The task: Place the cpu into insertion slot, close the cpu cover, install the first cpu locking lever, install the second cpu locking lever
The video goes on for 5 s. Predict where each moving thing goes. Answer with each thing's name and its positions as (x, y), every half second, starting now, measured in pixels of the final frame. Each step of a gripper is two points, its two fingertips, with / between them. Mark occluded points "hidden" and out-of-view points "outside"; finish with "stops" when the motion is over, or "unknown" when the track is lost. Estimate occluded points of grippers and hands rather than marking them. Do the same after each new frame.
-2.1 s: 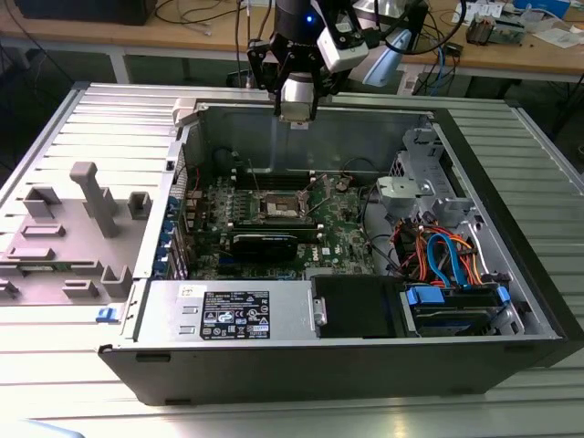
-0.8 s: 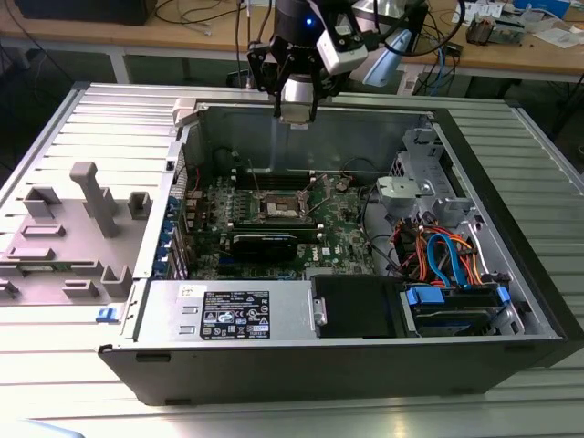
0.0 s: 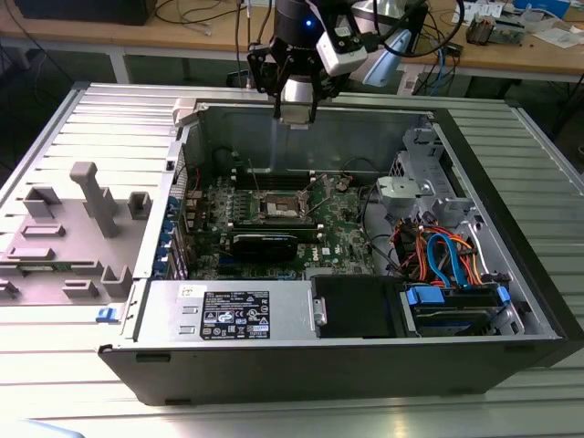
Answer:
silver square CPU: (295, 115) (295, 116) (295, 116) (295, 117) (294, 119) (294, 120) (294, 121) (294, 122) (293, 123) stops

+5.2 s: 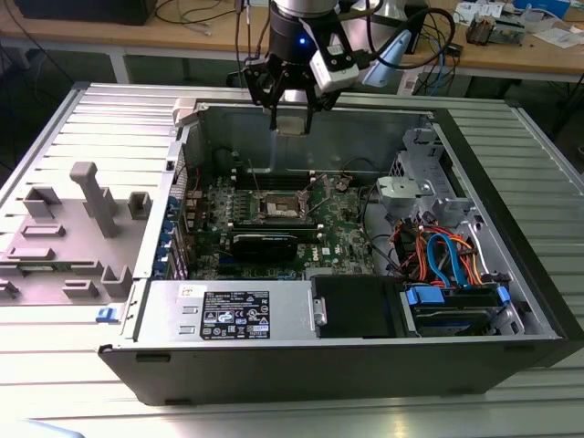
silver square CPU: (290, 127) (290, 128) (290, 129) (289, 130) (289, 132) (289, 134) (288, 136) stops
gripper: (304, 129)/(275, 127) (304, 130)/(275, 128) (304, 131)/(274, 129) (303, 132)/(274, 130) (303, 134)/(274, 132) (303, 137)/(274, 136) stops

